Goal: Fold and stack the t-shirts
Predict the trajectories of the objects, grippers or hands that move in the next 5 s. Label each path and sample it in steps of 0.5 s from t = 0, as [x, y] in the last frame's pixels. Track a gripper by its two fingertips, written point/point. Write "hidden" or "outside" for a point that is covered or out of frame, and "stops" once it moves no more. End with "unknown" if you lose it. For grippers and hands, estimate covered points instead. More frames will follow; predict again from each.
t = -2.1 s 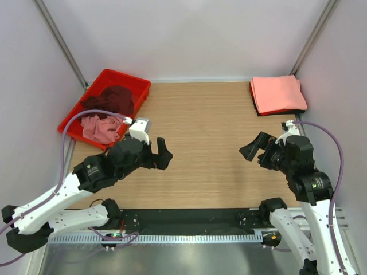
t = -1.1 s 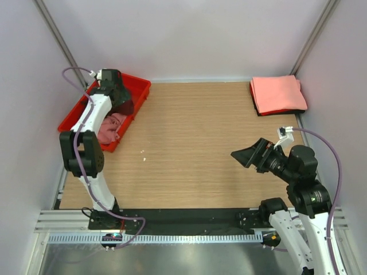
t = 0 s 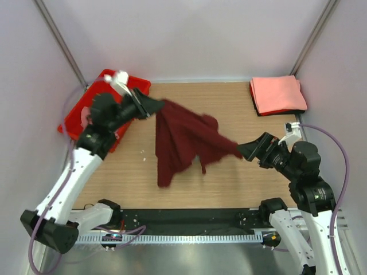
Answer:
dark red t-shirt: [187, 139] [212, 169] [212, 170] [212, 170] [212, 170] [212, 170] [213, 167] [217, 161] [219, 161] [225, 147] [216, 148]
robot's left gripper: [162, 103]/[164, 102] [154, 168]/[165, 164] [156, 158]/[168, 154] [158, 155]/[169, 151] [158, 154]/[169, 150] [158, 152]/[169, 149] [155, 153]/[165, 149] [153, 159]/[163, 156] [159, 173]/[167, 172] [158, 120]/[158, 120] [162, 168]/[162, 168]
robot's right gripper: [237, 145]/[252, 150] [234, 160]/[247, 167] [245, 137]/[256, 142] [249, 126]/[255, 129] [249, 121]/[254, 124] [249, 122]/[253, 123] [254, 115]/[254, 115] [272, 99]/[272, 99] [273, 104]/[273, 104] [288, 82]/[288, 82] [293, 100]/[293, 100]

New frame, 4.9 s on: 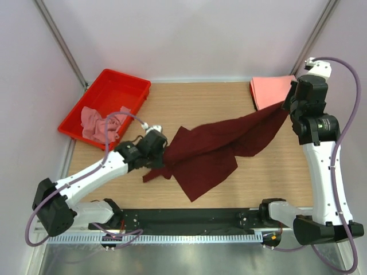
dark red t-shirt: [217, 147] [209, 153] [201, 160] [201, 160] [201, 160] [201, 160] [201, 160] [199, 134] [213, 119] [217, 133] [213, 106]
robot's left gripper: [161, 163]/[161, 163] [157, 153]/[171, 151] [169, 129]/[178, 129] [180, 132]/[186, 132] [177, 129]/[184, 130] [176, 129]/[184, 130] [182, 129]/[182, 129] [156, 83]/[156, 83] [92, 73]/[92, 73] [116, 72]/[116, 72] [118, 46]/[118, 46]
robot's right gripper: [293, 97]/[293, 97] [274, 126]/[274, 126] [260, 133]/[260, 133] [257, 132]/[257, 132] [256, 132]/[256, 132] [256, 132]/[256, 132] [256, 132]/[256, 132] [279, 88]/[279, 88] [335, 67]/[335, 67] [335, 60]/[335, 60] [290, 19]/[290, 19]

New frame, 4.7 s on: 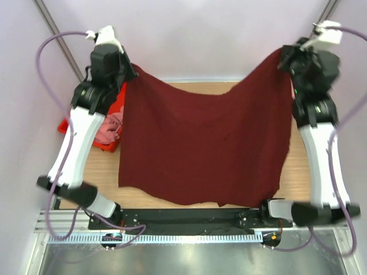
dark red t-shirt: [211, 141] [214, 72] [220, 76] [219, 126] [204, 151] [199, 140] [194, 131] [194, 139] [194, 141] [196, 124] [216, 120]
robot's left gripper: [130, 64]/[130, 64] [115, 38]/[115, 38] [95, 66]/[95, 66] [66, 60]/[66, 60] [125, 79]/[125, 79] [136, 85]/[136, 85] [132, 82]/[132, 82] [133, 97]/[133, 97] [133, 109]/[133, 109] [121, 76]/[121, 76] [94, 68]/[94, 68]
robot's right gripper: [287, 45]/[287, 45] outside [350, 31]/[350, 31] outside [272, 60]/[272, 60] [251, 75]/[251, 75] [255, 81]/[255, 81] [254, 112]/[254, 112] [254, 134]/[254, 134] [287, 75]/[287, 75] [360, 56]/[360, 56]

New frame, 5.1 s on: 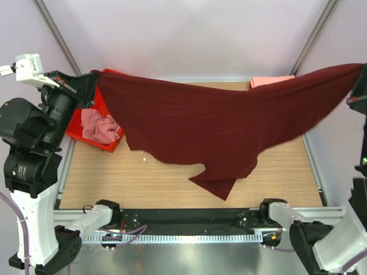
dark red t-shirt: [218, 120] [228, 119] [224, 71] [246, 72] [253, 118] [239, 132] [219, 133] [202, 134] [202, 141] stops
robot's left gripper: [97, 71]/[97, 71] [128, 64]/[128, 64] [138, 33]/[138, 33] [129, 53]/[129, 53] [137, 76]/[137, 76] [144, 72]/[144, 72] [144, 82]/[144, 82] [142, 80]/[142, 80] [143, 97]/[143, 97] [142, 108]/[142, 108] [138, 103]/[145, 104]
robot's right gripper: outside [342, 25]/[342, 25] [332, 10]/[332, 10] outside outside [287, 52]/[287, 52] [259, 70]/[259, 70] [261, 84]/[261, 84] [260, 105]/[260, 105] [259, 121]/[259, 121] [258, 122]/[262, 125]

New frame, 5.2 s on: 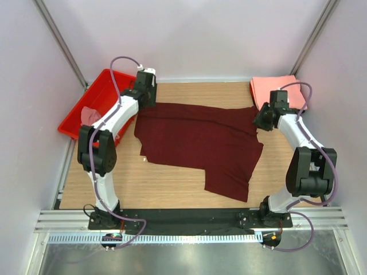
dark red t-shirt: [202, 143] [202, 143] [204, 145] [205, 146] [205, 146] [204, 146] [203, 146] [202, 146] [208, 150] [210, 152] [210, 152]
robot's left gripper: [143, 101]/[152, 102] [151, 139]/[155, 139] [154, 154]/[159, 153] [148, 149]/[155, 148] [140, 159]/[146, 157] [137, 159]/[137, 159] [123, 162]/[127, 160] [137, 148]/[148, 145] [146, 153]/[157, 151] [145, 161]/[155, 159] [139, 163]/[149, 161]
robot's right gripper: [253, 124]/[258, 126] [221, 148]/[226, 149] [236, 165]/[241, 166] [245, 159]/[251, 162] [237, 152]/[242, 154] [243, 152]/[248, 154] [255, 155]/[261, 159] [253, 164]/[259, 168] [267, 170]/[272, 174] [270, 157]/[275, 162] [268, 166]/[272, 171]

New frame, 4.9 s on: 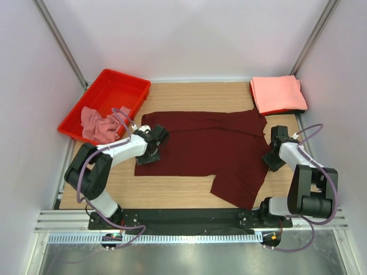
robot's left gripper: [141, 163]/[151, 160] [135, 144]/[148, 140] [139, 133]/[149, 130] [140, 132]/[149, 130] [142, 131]/[150, 129] [146, 128]/[146, 128] [142, 126]/[142, 126] [139, 125]/[141, 124] [147, 117]/[154, 115] [155, 124]/[162, 121] [155, 124]/[163, 121]
robot's right gripper: [267, 165]/[271, 170] [267, 148]/[272, 153] [260, 130]/[267, 135] [260, 130]/[266, 135] [260, 131]/[266, 136] [265, 134]/[265, 134] [268, 132]/[268, 132] [264, 138]/[268, 141] [252, 113]/[257, 117] [233, 120]/[240, 121] [232, 122]/[238, 124]

